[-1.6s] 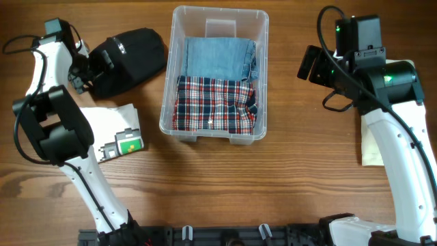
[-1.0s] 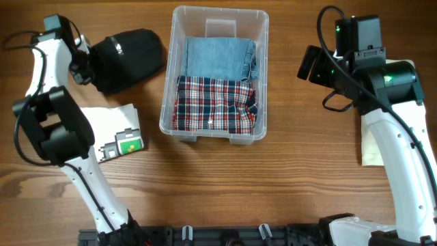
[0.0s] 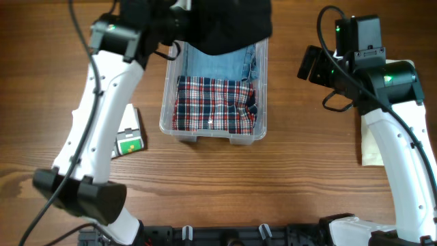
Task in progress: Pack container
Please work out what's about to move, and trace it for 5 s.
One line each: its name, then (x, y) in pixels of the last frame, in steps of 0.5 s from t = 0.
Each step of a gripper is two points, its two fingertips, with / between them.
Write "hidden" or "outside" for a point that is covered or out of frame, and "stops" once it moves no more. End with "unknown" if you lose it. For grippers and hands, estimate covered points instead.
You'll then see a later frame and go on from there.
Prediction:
black folded garment: (229, 20) (227, 35) (223, 45) (220, 47) stops
white printed T-shirt: (108, 133) (108, 133) (108, 133) (108, 133) (108, 133) (108, 133) (108, 133) (108, 133) (108, 133) (108, 130) (110, 117)
robot's left gripper: (216, 19)/(217, 19) (223, 42)/(223, 42) (196, 48)/(216, 52) (176, 25)/(202, 28) (218, 18)/(221, 18) (220, 44)/(228, 44) (131, 46)/(155, 39) (71, 116)/(93, 84) (95, 160)/(101, 129) (106, 170)/(107, 140) (101, 154)/(106, 124)

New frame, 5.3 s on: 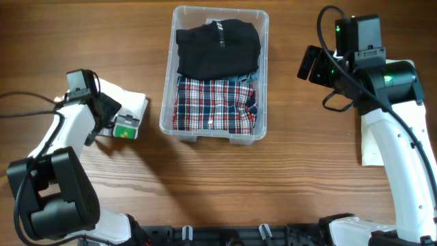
white printed T-shirt: (111, 109) (111, 109) (111, 109) (112, 108) (111, 105) (186, 63) (227, 91) (221, 97) (221, 98) (225, 97) (227, 97)
robot's left gripper: (89, 134)/(110, 110) (89, 130)/(109, 103) (113, 137)/(116, 106) (121, 128)/(122, 109) (113, 114)/(114, 112) (172, 62)/(173, 62) (226, 97)/(228, 96) (194, 110)/(214, 106) (202, 69)/(202, 69) (232, 99)/(232, 99) (227, 73)/(234, 73)

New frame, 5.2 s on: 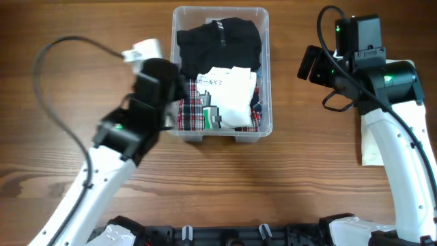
cream folded cloth: (391, 112) (391, 112) (391, 112) (391, 112) (388, 111) (381, 109) (377, 105) (373, 101) (324, 65) (265, 33) (223, 50)
robot's left gripper: (162, 71)/(179, 66) (68, 104)/(98, 78) stops
robot's right gripper: (305, 61)/(344, 73) (305, 61)/(344, 73) (387, 78)/(425, 101) (436, 107)/outside (412, 112)/(432, 139) (381, 108)/(395, 135) (381, 112)/(400, 135) (384, 121)/(385, 123) (384, 71)/(385, 72) (268, 22)/(269, 22) (220, 41)/(222, 40)

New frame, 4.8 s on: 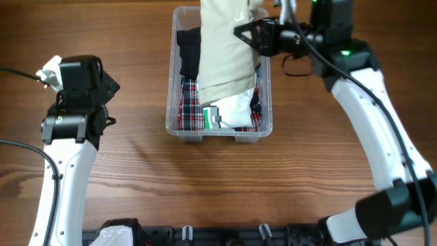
cream folded cloth: (229, 46) (214, 55) (215, 60) (219, 66) (221, 71) stops
robot's right gripper: (235, 31)/(237, 31) (217, 44)/(219, 44) (224, 57)/(226, 58) (233, 75)/(235, 75) (235, 82)/(245, 86) (234, 66)/(264, 62) (236, 18)/(236, 18) (230, 49)/(231, 48) (246, 51)/(247, 51) (247, 89)/(248, 89) (217, 94)/(218, 94)

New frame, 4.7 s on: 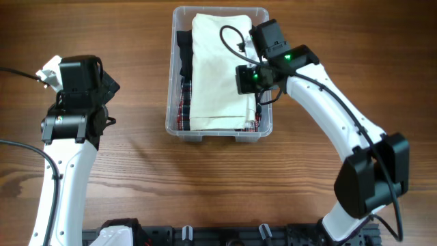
robot's right gripper: (238, 84)/(238, 84) (218, 103)/(221, 102) (247, 94)/(252, 92) outside/(411, 215) (361, 245)/(389, 217) (331, 179)/(376, 153) (298, 134)/(343, 116) (301, 127)/(343, 115) (307, 127)/(346, 121) (314, 125)/(352, 124) (314, 125)/(352, 124)

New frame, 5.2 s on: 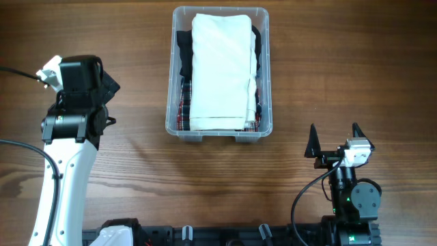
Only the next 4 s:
robot's left gripper: (67, 105)/(97, 78) (51, 159)/(81, 129) (77, 151)/(103, 129) (94, 139)/(122, 125) (108, 136)/(144, 133) stops

